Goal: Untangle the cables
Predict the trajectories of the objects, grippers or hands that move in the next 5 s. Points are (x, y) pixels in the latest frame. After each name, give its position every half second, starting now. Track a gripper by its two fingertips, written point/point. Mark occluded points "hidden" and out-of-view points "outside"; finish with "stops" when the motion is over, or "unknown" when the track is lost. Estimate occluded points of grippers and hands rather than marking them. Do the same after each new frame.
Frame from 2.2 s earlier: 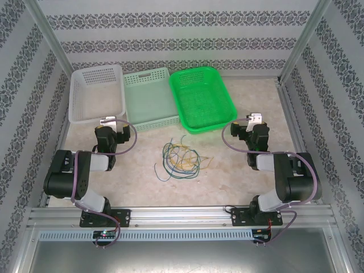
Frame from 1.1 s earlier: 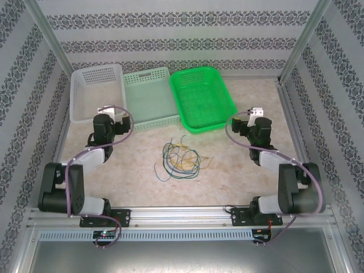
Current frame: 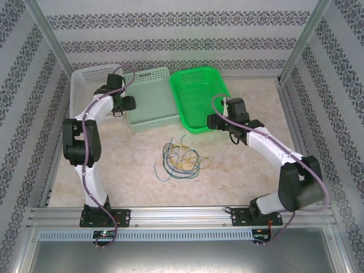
white plastic basket: (98, 93) (107, 93) (116, 93) (123, 93) (123, 95) (123, 97) stops
pale green plastic basket: (150, 99) (159, 99) (168, 98) (176, 98) stops
bright green plastic basket: (202, 100) (212, 97) (222, 95) (230, 94) (236, 98) (241, 101) (245, 104) stops
robot's left gripper: (121, 107)/(132, 106) (145, 111)/(153, 111) (152, 110)/(158, 111) (150, 112)/(154, 113) (150, 114)/(155, 114) (145, 116)/(157, 118) (143, 112)/(157, 113) (156, 113)/(171, 115) (160, 115)/(174, 115) stops
robot's right gripper: (211, 120)/(226, 120) (217, 124)/(233, 126) (226, 148)/(241, 152) (219, 126)/(236, 128) (212, 118)/(226, 117) (216, 120)/(220, 119) (213, 122)/(224, 121) (217, 152)/(230, 152) (210, 163)/(223, 164) (212, 160)/(214, 160) (218, 142)/(218, 142)

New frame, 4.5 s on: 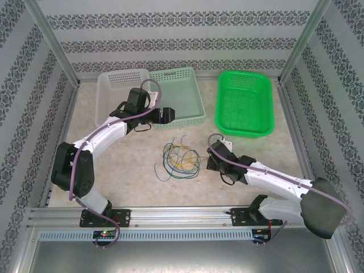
yellow cable: (189, 158) (193, 156) (195, 153) (195, 152) (195, 149) (197, 140) (196, 136) (195, 130) (193, 121) (186, 116) (180, 111)
yellow cable: (184, 157) (188, 155) (190, 154) (190, 154) (190, 154) (190, 154) (189, 153) (189, 152) (190, 150) (186, 145) (182, 141)
blue cable: (177, 162) (182, 161) (185, 160) (185, 160) (185, 160) (185, 160) (185, 160) (185, 159) (184, 158) (184, 155) (183, 153)
dark green cable: (179, 162) (185, 161) (188, 160) (188, 160) (188, 160) (188, 159) (188, 159) (187, 160) (185, 161) (185, 162) (184, 164)
robot's left gripper: (160, 115)/(174, 115) (162, 115)/(176, 116) (167, 116)/(181, 119) (194, 124)/(203, 133) (205, 135)/(209, 139) (205, 132)/(205, 132) (205, 126)/(205, 127) (202, 121)/(203, 121) (193, 100)/(193, 100) (180, 82)/(180, 82) (181, 90)/(181, 90)
robot's right gripper: (213, 160)/(214, 160) (218, 141)/(219, 141) (219, 126)/(220, 126) (210, 121)/(211, 121) (207, 120)/(208, 120) (215, 129)/(227, 130) (199, 151)/(213, 149) (199, 155)/(199, 155) (200, 162)/(201, 162) (204, 167)/(205, 167) (202, 154)/(212, 154)

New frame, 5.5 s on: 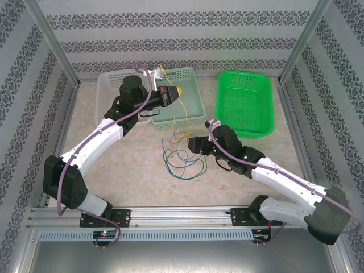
yellow cable: (180, 111) (181, 112) (186, 113) (193, 114) (195, 114) (206, 116) (226, 120) (237, 120) (233, 118) (225, 117) (225, 115)
yellow cable: (181, 140) (182, 140) (185, 142) (191, 144) (191, 146) (191, 147) (193, 147) (198, 144) (200, 142) (198, 147) (198, 147)
blue cable: (183, 152) (183, 152) (184, 153) (187, 155) (187, 154) stops
robot's left gripper: (181, 90)/(181, 90) (183, 91)/(183, 91) (173, 96)/(186, 94) (182, 112)/(193, 118) (190, 127)/(194, 130) (184, 124)/(184, 124) (178, 119)/(178, 119) (177, 120)/(177, 119) (164, 116)/(181, 110) (176, 132)/(186, 140) (182, 139)/(190, 148)
robot's right gripper: (190, 140)/(203, 139) (187, 132)/(192, 131) (195, 131)/(195, 131) (201, 135)/(201, 135) (201, 135)/(201, 135) (210, 138)/(210, 138) (215, 137)/(216, 138) (222, 137)/(222, 137) (220, 134)/(220, 134) (216, 137)/(216, 137) (215, 135)/(215, 136)

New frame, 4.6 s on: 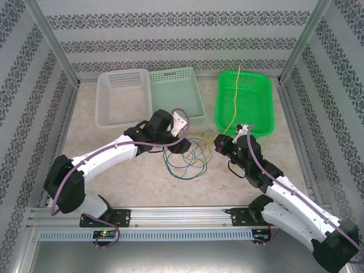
yellow cable: (224, 117) (225, 115) (225, 115) (228, 118) (230, 120) (232, 122) (230, 123) (228, 124) (228, 124) (228, 122) (238, 111)
robot's left gripper: (180, 136)/(189, 144) (181, 138)/(190, 147) (184, 137)/(192, 146) (188, 139)/(190, 141) (184, 137)/(185, 137) (181, 135)/(182, 137) (178, 139)/(187, 153) (187, 142)/(193, 156) (189, 138)/(195, 150) (180, 137)/(191, 151) (173, 132)/(188, 144)
robot's right gripper: (216, 137)/(216, 137) (215, 134)/(216, 134) (215, 133)/(215, 133) (216, 133)/(216, 133) (229, 136)/(229, 137) (227, 143)/(228, 143) (226, 142)/(226, 143) (225, 143)/(225, 144) (226, 142)/(226, 143) (225, 140)/(225, 140) (235, 133)/(235, 133)

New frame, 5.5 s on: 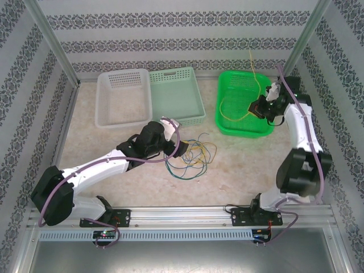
yellow cable: (247, 100) (246, 107) (245, 115) stops
yellow cable: (201, 152) (201, 152) (201, 152) (201, 152) (201, 152) (200, 152) (201, 150) (202, 148) (203, 145) (204, 142) (206, 142)
robot's left gripper: (171, 131)/(186, 143) (172, 133)/(187, 144) (175, 133)/(189, 143) (181, 145)/(194, 150) (190, 150)/(196, 152) (191, 148)/(191, 148) (196, 142)/(196, 142) (198, 142)/(198, 142) (197, 144)/(198, 144) (183, 131)/(185, 132) (168, 121)/(180, 123)
robot's right gripper: (249, 111)/(249, 111) (245, 118)/(247, 120) (247, 108)/(258, 114) (231, 125)/(243, 130) (231, 130)/(244, 135) (230, 130)/(242, 135) (224, 139)/(234, 144) (218, 145)/(227, 151) (223, 141)/(224, 141) (228, 133)/(228, 133) (228, 125)/(229, 125)

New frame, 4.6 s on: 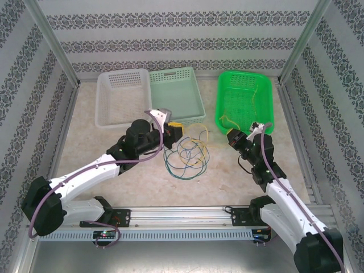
yellow cable: (205, 140) (206, 142) (202, 143) (201, 143) (199, 143) (193, 146) (188, 155) (197, 145) (206, 147) (210, 150) (210, 151)
robot's left gripper: (181, 125)/(184, 127) (160, 119)/(175, 121) (175, 104)/(183, 101) (192, 110)/(197, 105) (197, 111)/(201, 105) (200, 107)/(202, 104) (201, 101)/(201, 101) (182, 101)/(196, 103) (188, 126)/(197, 136) (196, 143)/(200, 157) (200, 147)/(202, 159)
robot's right gripper: (228, 131)/(229, 131) (227, 122)/(228, 122) (215, 122)/(215, 122) (209, 122)/(210, 122) (209, 118)/(210, 117) (198, 128)/(199, 127) (186, 147)/(186, 147) (201, 132)/(202, 132) (216, 133)/(217, 132) (220, 137)/(221, 137) (220, 140)/(221, 140)

